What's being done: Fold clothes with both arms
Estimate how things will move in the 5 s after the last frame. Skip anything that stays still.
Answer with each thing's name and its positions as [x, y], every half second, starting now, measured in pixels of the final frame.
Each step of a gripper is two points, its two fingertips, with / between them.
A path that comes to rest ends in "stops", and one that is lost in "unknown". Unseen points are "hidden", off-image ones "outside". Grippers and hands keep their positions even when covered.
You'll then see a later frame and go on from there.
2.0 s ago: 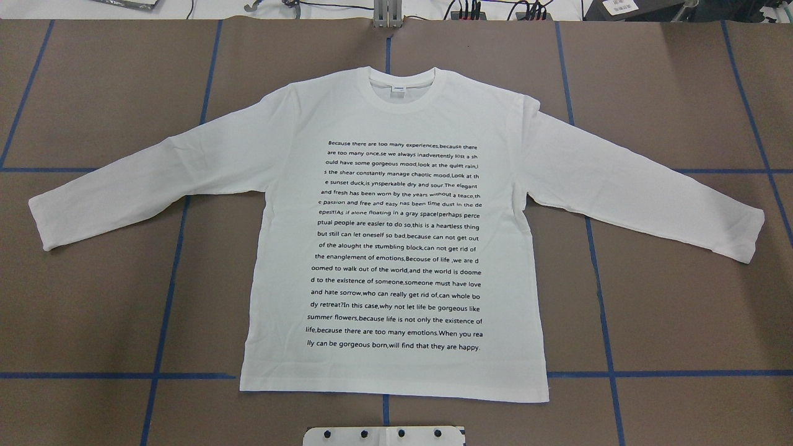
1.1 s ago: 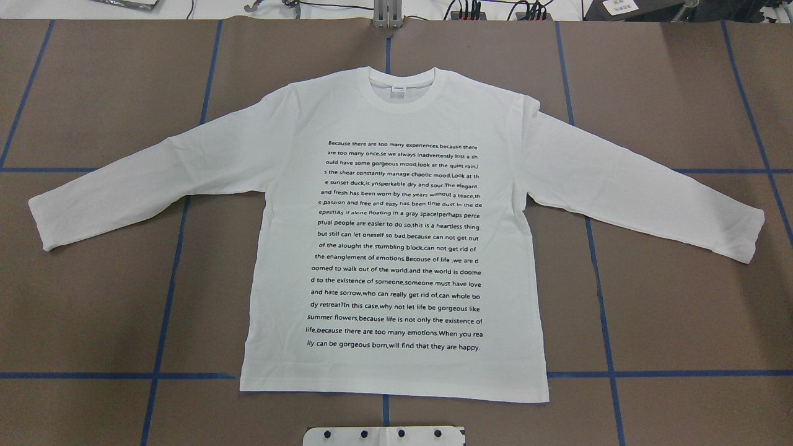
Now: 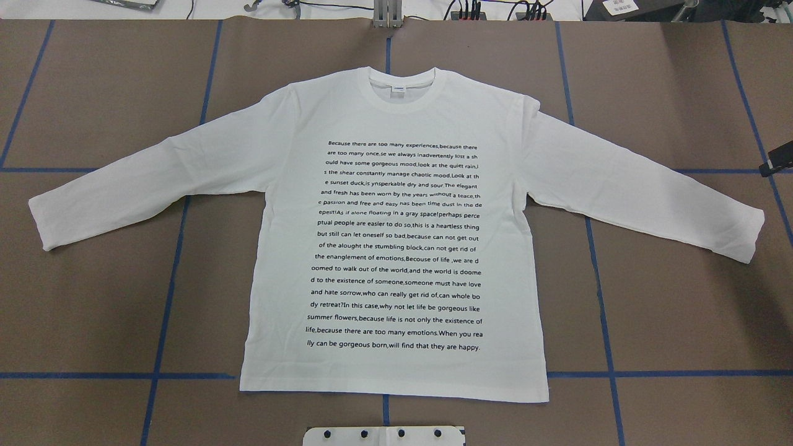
white long-sleeved shirt: [396, 227] [396, 227] [396, 227] [396, 227] [396, 227] [396, 227] [396, 227] [390, 226] [377, 228] [364, 229] [364, 230]
robot's right gripper: [765, 174]/outside [748, 195]/[788, 192] [730, 212]/[769, 208] [736, 221]/[774, 217] [740, 224]/[767, 221] [744, 221]/[745, 221] [727, 205]/[727, 205] [666, 168]/[666, 168] [541, 97]/[541, 97] [415, 52]/[416, 53] [359, 97]/[360, 97]

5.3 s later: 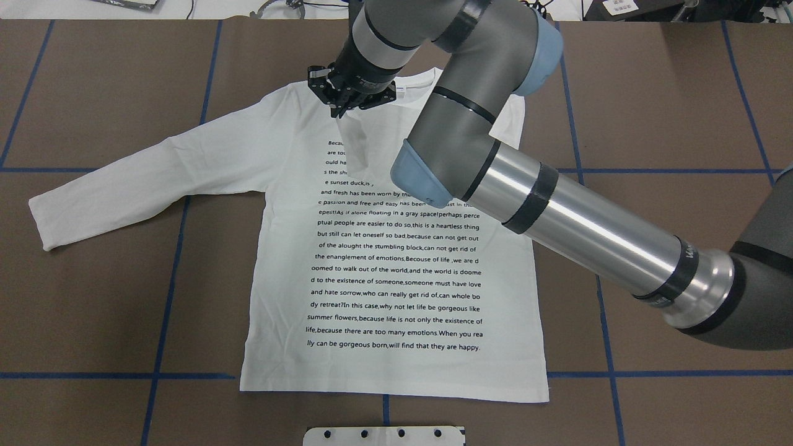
robot's left gripper: outside outside outside outside outside outside outside/[26, 211] [1, 217]/[47, 211] [14, 211]/[59, 206] stops
robot's right gripper: [333, 114]/[334, 114] [299, 138]/[300, 138] [279, 145]/[280, 145] [248, 149]/[284, 149] [251, 149]/[303, 149] [353, 142]/[405, 143] [487, 139]/[539, 135] [588, 127]/[642, 117] [621, 140]/[675, 128] stops

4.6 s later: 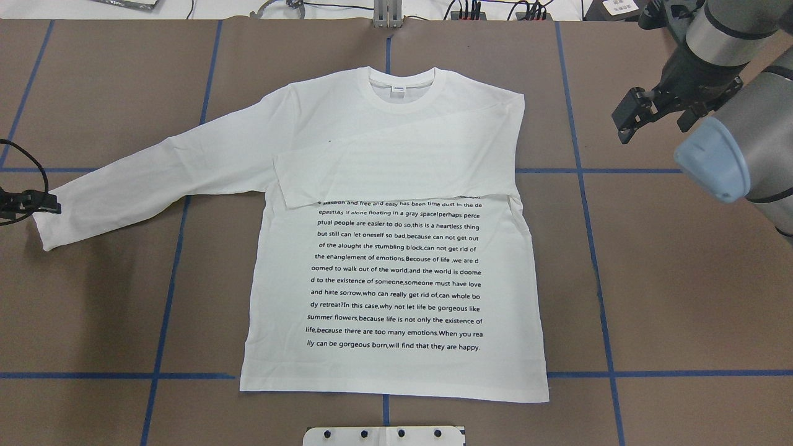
white long-sleeved shirt: [363, 230] [363, 230] [363, 230] [363, 230] [364, 230] [364, 230] [371, 231] [382, 232] [393, 235] stops
robot's left gripper: [15, 214]/[58, 209] [16, 218]/[58, 214] [20, 221]/[59, 217] [28, 221]/[56, 218] [40, 219]/[52, 218] [59, 213]/[60, 213] [109, 189]/[110, 189] [213, 125]/[214, 125] [342, 67]/[343, 66] [406, 46]/[408, 45] [437, 96]/[438, 95]
robot's right gripper: [623, 141]/[677, 129] [623, 140]/[677, 129] [622, 140]/[677, 129] [622, 140]/[676, 128] [622, 139]/[677, 128] [626, 142]/[681, 131] [653, 163]/[709, 152] [677, 179]/[733, 170] [696, 191]/[751, 183] stops

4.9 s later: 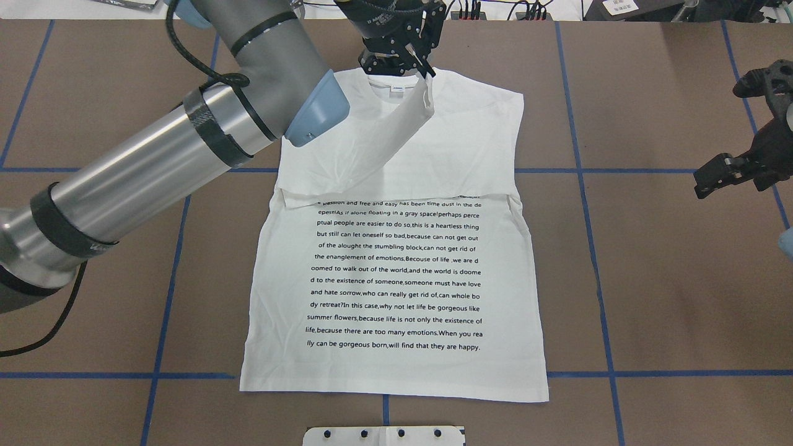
robot's left gripper: [431, 84]/[432, 83] [456, 147]/[457, 146] [465, 175]/[466, 175] [475, 195]/[494, 184] [459, 203]/[501, 181] [410, 203]/[454, 185] [321, 209]/[368, 199] [235, 220]/[285, 216] [203, 232]/[253, 230] [205, 235]/[255, 232] [209, 235]/[259, 232]
robot's right gripper: [699, 195]/[754, 187] [695, 193]/[750, 186] [692, 191]/[747, 184] [687, 188]/[741, 181] [673, 180]/[726, 174] [607, 203]/[657, 203] [553, 260]/[605, 262] [516, 335]/[567, 336] [507, 386]/[558, 387] [509, 392]/[560, 393] [511, 392]/[563, 392]

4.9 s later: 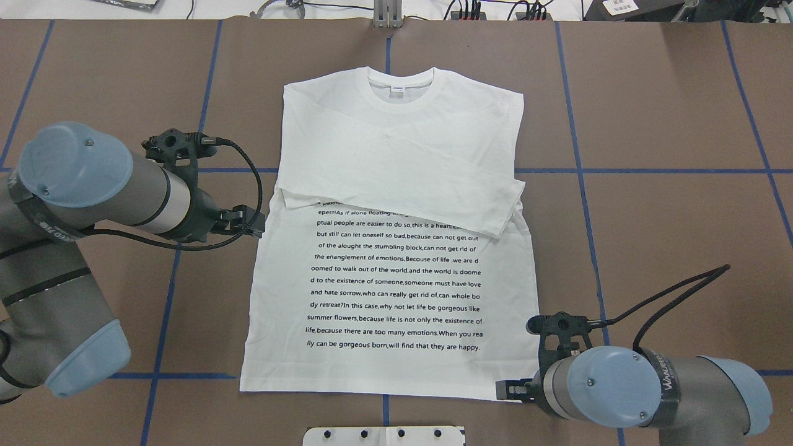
robot's left gripper: [208, 235]/[258, 232] [212, 236]/[262, 233] [216, 239]/[266, 236] [216, 239]/[266, 236] [217, 240]/[267, 236] [220, 241]/[270, 238] [220, 242]/[270, 238] [235, 275]/[285, 268] [263, 338]/[313, 327] [256, 360]/[305, 349] [234, 375]/[282, 365]
robot's right gripper: [510, 392]/[561, 392] [522, 396]/[572, 397] [521, 398]/[569, 398] [524, 397]/[556, 398] [526, 396]/[554, 397] [528, 397]/[551, 397] [538, 393]/[539, 393] [529, 381]/[531, 381] [521, 367]/[522, 367] [519, 361]/[521, 361] [519, 357]/[521, 357]

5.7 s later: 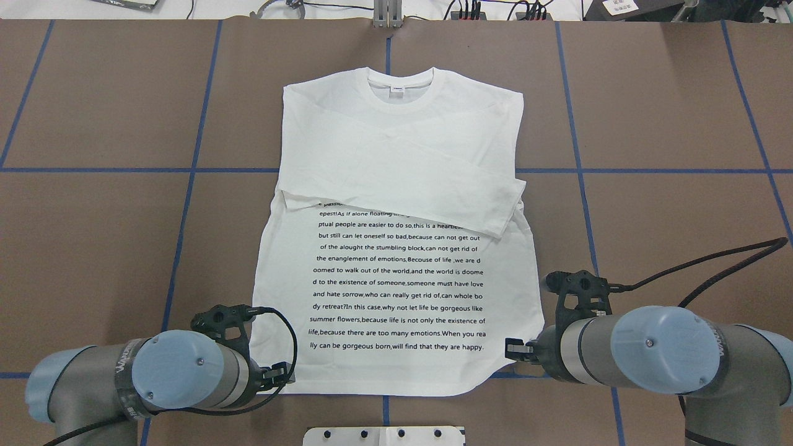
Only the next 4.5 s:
white long-sleeved shirt: [396, 237] [396, 237] [395, 237] [394, 237] [394, 237] [393, 235] [391, 243] [388, 266] [384, 282] [381, 274]
robot's left gripper: [236, 390]/[280, 380] [237, 385]/[276, 376] [241, 382]/[274, 374] [252, 383]/[269, 379] [258, 382]/[263, 381] [262, 376]/[264, 376] [256, 382]/[259, 382] [229, 405]/[232, 405] [207, 435]/[210, 435] [216, 402]/[219, 402]
robot's right gripper: [520, 353]/[522, 353] [521, 351]/[523, 351] [522, 350]/[523, 350] [523, 349]/[524, 349] [523, 348]/[524, 348] [524, 341]/[526, 341] [532, 352]/[534, 352] [566, 386]/[567, 386] [584, 400]/[586, 400] [564, 351]/[566, 351]

